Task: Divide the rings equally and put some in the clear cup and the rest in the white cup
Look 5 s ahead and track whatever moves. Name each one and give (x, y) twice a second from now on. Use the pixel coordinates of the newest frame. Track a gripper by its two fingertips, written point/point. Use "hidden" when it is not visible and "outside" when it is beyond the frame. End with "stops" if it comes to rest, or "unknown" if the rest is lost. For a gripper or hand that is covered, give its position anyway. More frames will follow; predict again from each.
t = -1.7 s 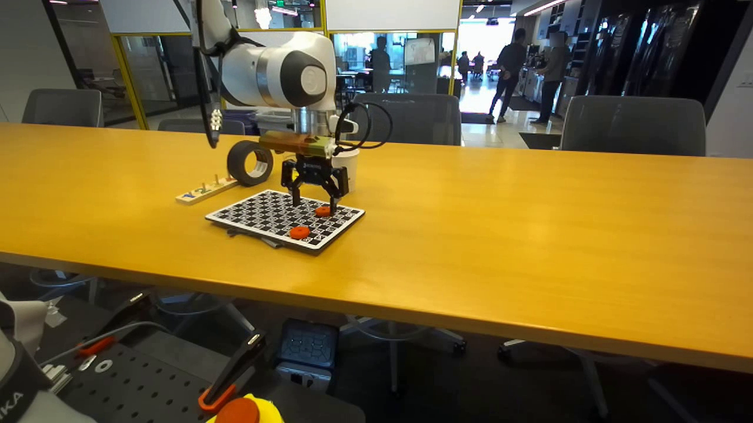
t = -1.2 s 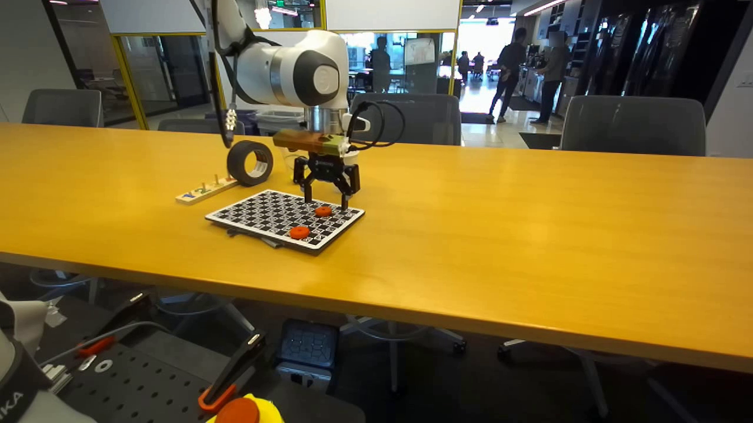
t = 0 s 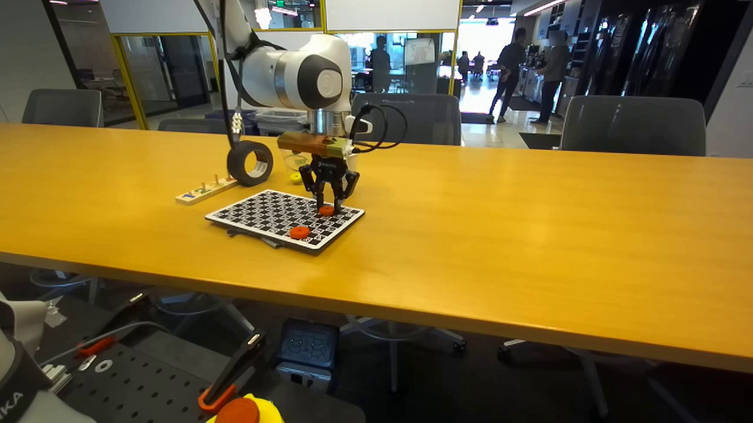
orange ring: (327, 210) (332, 191) (336, 162) (335, 143) hidden hidden hidden hidden hidden hidden hidden
gripper: (336, 213)/(321, 210) (340, 200)/(325, 198) (346, 162)/(331, 161) (344, 142)/(329, 141) (346, 142)/(329, 141) (354, 140)/(322, 138) (346, 142)/(312, 140) (324, 165)/(287, 161) (320, 191)/(283, 185) (325, 202)/(288, 195) (325, 220)/(288, 212)

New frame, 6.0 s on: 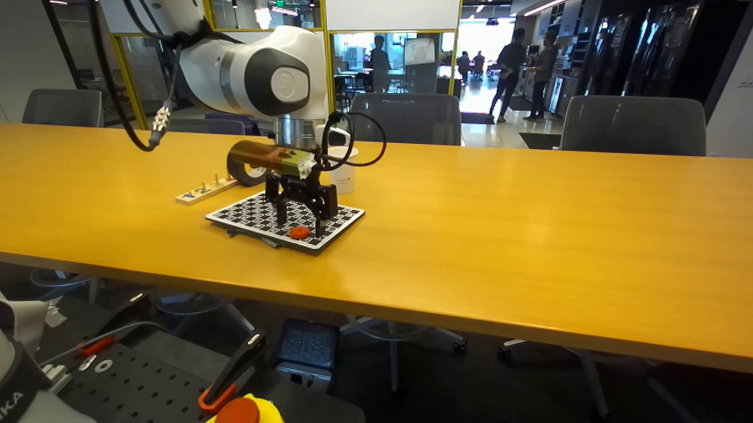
orange ring: (300, 233) (300, 233) (301, 233) (304, 222) (310, 191) (317, 160) (323, 144) (329, 145) (337, 145) hidden hidden
gripper: (319, 235)/(283, 225) (318, 237)/(283, 227) (310, 237)/(294, 233) (311, 236)/(294, 231) (319, 205)/(303, 201) (325, 160)/(310, 157) (332, 145)/(317, 144) (337, 147)/(323, 146) (345, 148)/(331, 147) (357, 143)/(327, 141) (338, 131)/(302, 130)

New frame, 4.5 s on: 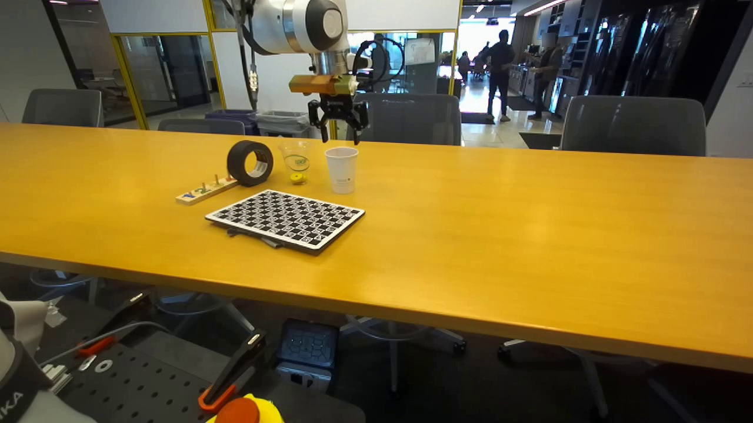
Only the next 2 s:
gripper: (356, 144)/(327, 142) (341, 132)/(305, 131) (292, 123)/(246, 123) (235, 96)/(179, 96) (205, 63)/(149, 63)

